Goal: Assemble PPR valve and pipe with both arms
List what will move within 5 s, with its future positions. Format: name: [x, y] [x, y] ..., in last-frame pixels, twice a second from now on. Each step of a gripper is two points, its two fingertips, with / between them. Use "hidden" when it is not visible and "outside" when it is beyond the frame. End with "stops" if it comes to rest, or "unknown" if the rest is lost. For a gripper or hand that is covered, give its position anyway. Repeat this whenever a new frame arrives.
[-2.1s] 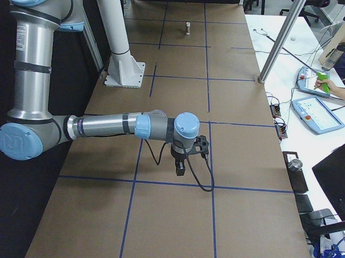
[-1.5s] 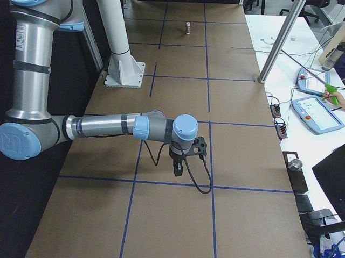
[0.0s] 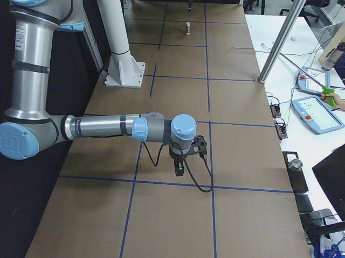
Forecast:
white and brass PPR valve: [188, 28] [188, 28] [188, 28] [188, 28] [189, 30] [191, 32] [192, 34] [187, 52] [180, 70] stops
robot's left gripper: [188, 12]/[188, 16] [188, 22]/[188, 26] [187, 25]/[187, 29] [187, 26]/[187, 30] [187, 27]/[187, 29] [190, 27]/[190, 28] [190, 39]/[190, 41] [181, 57]/[181, 59] [180, 66]/[180, 69] [182, 68]/[182, 71] [182, 69]/[182, 71]

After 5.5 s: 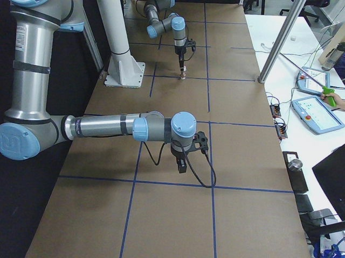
small metal pipe fitting: hidden hidden [177, 146] [177, 146] [177, 146] [177, 144] [179, 134] [181, 124] [182, 99] [183, 72] [183, 68]
robot's left gripper: [182, 66]/[182, 72] [182, 63]/[182, 69] [183, 57]/[183, 62] [183, 55]/[184, 59] [183, 55]/[183, 59] [183, 55]/[183, 60] [183, 55]/[183, 59] [183, 54]/[183, 58] [183, 50]/[183, 54] [181, 43]/[181, 47] [180, 40]/[180, 45]
robot's right gripper: [177, 150]/[180, 168] [176, 142]/[180, 160] [178, 137]/[182, 153] [177, 135]/[179, 150] [176, 137]/[178, 150] [177, 138]/[179, 150] [177, 141]/[178, 148] [180, 130]/[181, 133] [185, 93]/[185, 97] [185, 66]/[184, 69] [184, 62]/[183, 65]

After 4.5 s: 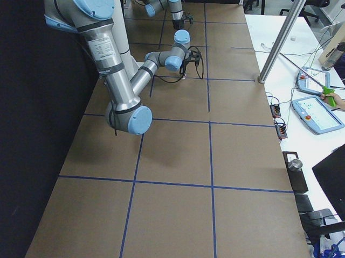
small metal pipe fitting: [183, 72] [183, 69] [183, 65] [183, 63] [183, 64] [183, 64] [184, 64] [184, 64] [184, 64] hidden hidden
robot's left gripper: [181, 43]/[181, 48] [180, 40]/[180, 45] [180, 40]/[180, 45] [180, 40]/[180, 45] [180, 40]/[180, 45] [180, 40]/[180, 44] [180, 40]/[180, 44] [180, 40]/[180, 44] [181, 39]/[180, 44] [183, 31]/[181, 37] [186, 18]/[183, 23]
robot's right gripper: [185, 67]/[184, 70] [184, 62]/[183, 65] [183, 63]/[182, 65] [184, 63]/[183, 66] [184, 64]/[182, 67] [183, 65]/[181, 68] [183, 63]/[181, 68] [184, 61]/[181, 68] [184, 56]/[180, 66] [182, 71]/[178, 83] [183, 99]/[182, 113]

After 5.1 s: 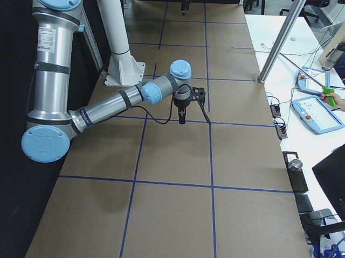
robot's left gripper: [186, 14]/[183, 18] [189, 2]/[185, 6] [187, 2]/[184, 5] outside/[185, 3] outside/[184, 2] outside/[185, 1] outside outside stops
robot's right gripper: [183, 109]/[183, 123] [178, 145]/[180, 163] [170, 163]/[172, 182] [169, 162]/[170, 182] [170, 161]/[172, 181] stops

